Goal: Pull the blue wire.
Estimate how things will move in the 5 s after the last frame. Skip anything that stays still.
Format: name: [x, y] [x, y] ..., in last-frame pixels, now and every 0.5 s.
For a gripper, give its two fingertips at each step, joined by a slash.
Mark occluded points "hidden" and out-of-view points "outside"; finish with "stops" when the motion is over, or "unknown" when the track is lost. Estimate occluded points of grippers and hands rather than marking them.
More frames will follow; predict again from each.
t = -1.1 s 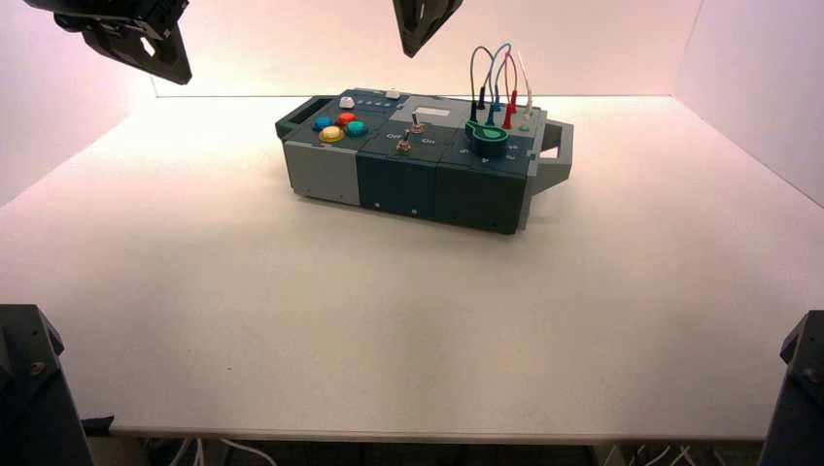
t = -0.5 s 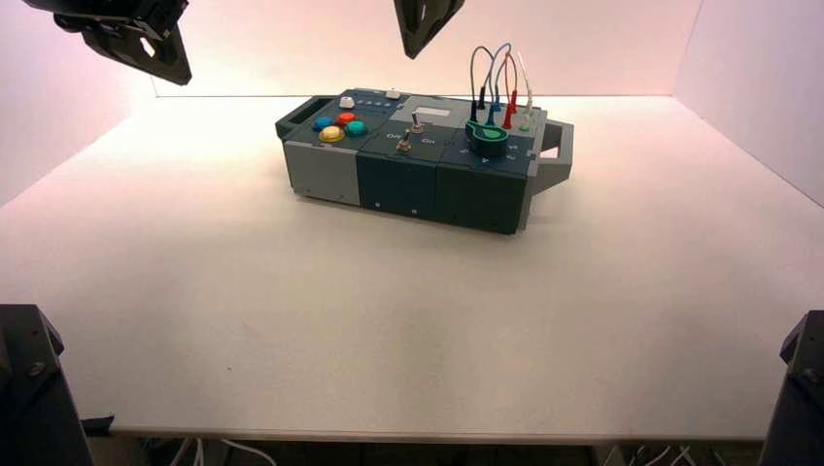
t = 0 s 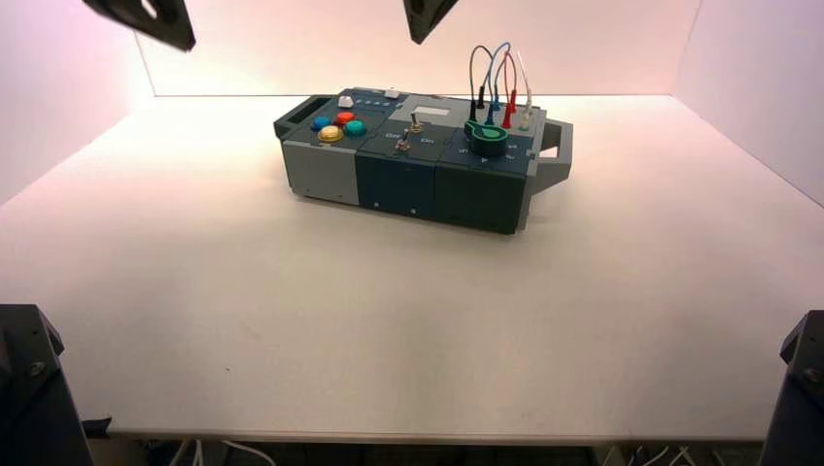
robot's left gripper: [168, 44]/[168, 44] outside outside outside outside outside outside stops
robot's right gripper: [414, 20]/[414, 20] [462, 18]/[462, 18] [462, 27]/[463, 26] [470, 46]/[491, 36] [482, 52]/[507, 37] [490, 73]/[524, 52] [481, 81]/[513, 61] [482, 102]/[511, 84] [478, 99]/[507, 81] [482, 110]/[503, 96] [495, 102]/[502, 97]

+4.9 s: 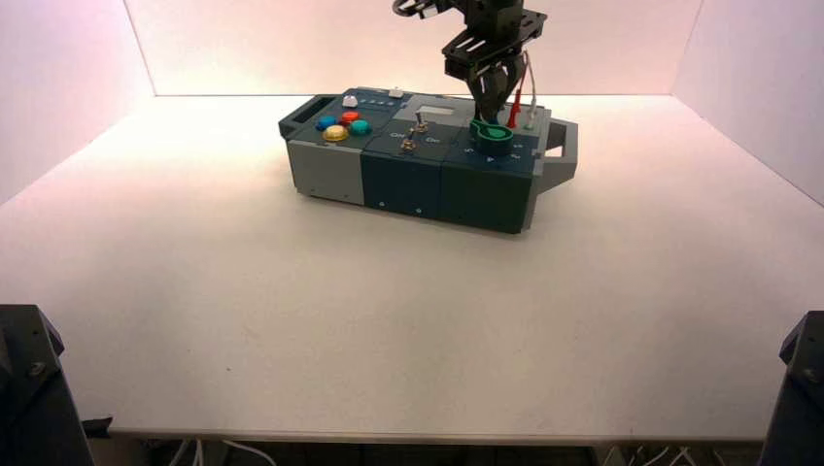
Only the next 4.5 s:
blue wire: [497, 88] [506, 89] [511, 90] [513, 71] [512, 71] [512, 73] [514, 77] stops
control box with buttons and handles: [426, 158] [437, 158] stops
robot's right gripper: [493, 104]/[500, 99] [504, 99]/[511, 94] [507, 100]/[514, 95] [510, 75]/[516, 71] [505, 66]/[511, 63] [503, 70]/[509, 67] [494, 78]/[529, 65] [499, 93]/[549, 73] [510, 75]/[561, 53] [536, 50]/[598, 30]

